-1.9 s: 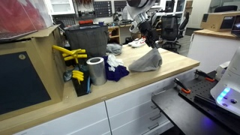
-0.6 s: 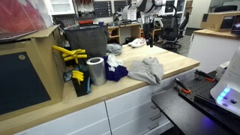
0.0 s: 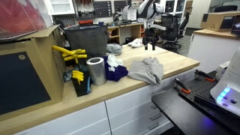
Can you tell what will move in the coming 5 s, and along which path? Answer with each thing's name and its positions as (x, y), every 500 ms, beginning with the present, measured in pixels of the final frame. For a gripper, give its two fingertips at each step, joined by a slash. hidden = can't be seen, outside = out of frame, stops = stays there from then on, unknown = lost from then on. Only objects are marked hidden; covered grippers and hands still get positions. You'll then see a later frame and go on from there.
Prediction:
grey cloth: (148, 70) (148, 70) (148, 70) (148, 70) (148, 70) (149, 70) (153, 69) (155, 68) stops
gripper: (153, 50)/(147, 50) (158, 52)/(151, 52) (160, 57)/(153, 57) (159, 59)/(153, 60) (157, 60)/(156, 60) (159, 59)/(159, 59) (168, 58)/(168, 58) (172, 57)/(172, 57) (175, 55)/(169, 56) (168, 48)/(158, 49) (153, 48)/(146, 48)

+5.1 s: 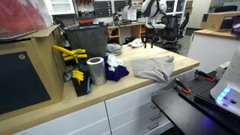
grey cloth: (155, 68) (155, 68) (155, 68) (155, 68) (154, 68) (154, 67) (153, 65) (152, 62) (153, 60) (155, 59) (157, 58)
gripper: (152, 48)/(145, 48) (143, 52)/(142, 52) (140, 57)/(140, 57) (139, 60)/(139, 60) (138, 61)/(138, 61) (137, 59)/(137, 59) (137, 57)/(137, 57) (139, 54)/(139, 54) (145, 52)/(144, 52) (151, 50)/(151, 50) (155, 50)/(155, 50)

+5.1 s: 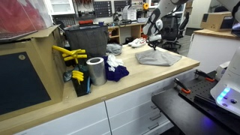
gripper: (155, 50)/(155, 50) (151, 46)/(146, 46) (140, 46)/(132, 46) (141, 51)/(133, 50) (148, 50)/(140, 48) (151, 53)/(144, 53) (153, 54)/(146, 54) (151, 55)/(145, 55) (150, 57)/(147, 57) (149, 56)/(148, 56) (143, 51)/(143, 51)

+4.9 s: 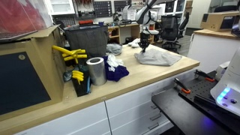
gripper: (144, 52)/(144, 52) (132, 47)/(131, 47) (128, 46)/(124, 45) (139, 45)/(131, 43) (151, 49)/(144, 48) (156, 53)/(149, 53) (156, 57)/(151, 58) (154, 57)/(150, 58) (153, 59)/(151, 59) (151, 59)/(151, 59) (148, 57)/(148, 57)

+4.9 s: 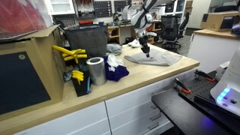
gripper: (148, 57)/(148, 58) (150, 59)/(149, 59) (151, 60)/(150, 60) (147, 58)/(147, 58) (143, 60)/(143, 60) (148, 59)/(146, 59) (154, 54)/(150, 54) (151, 57)/(147, 56) (149, 61)/(145, 60) (148, 64)/(146, 64) (146, 65)/(146, 65)

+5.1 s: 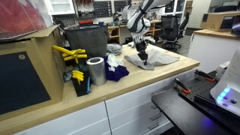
gripper: (146, 65)/(146, 65) (140, 66)/(140, 66) (139, 65)/(136, 65) (142, 56)/(135, 54) (141, 51)/(134, 50) (135, 52)/(132, 52) (130, 55)/(130, 55) (128, 58)/(128, 58) (126, 59)/(126, 59) (125, 59)/(124, 59) (125, 56)/(123, 56)

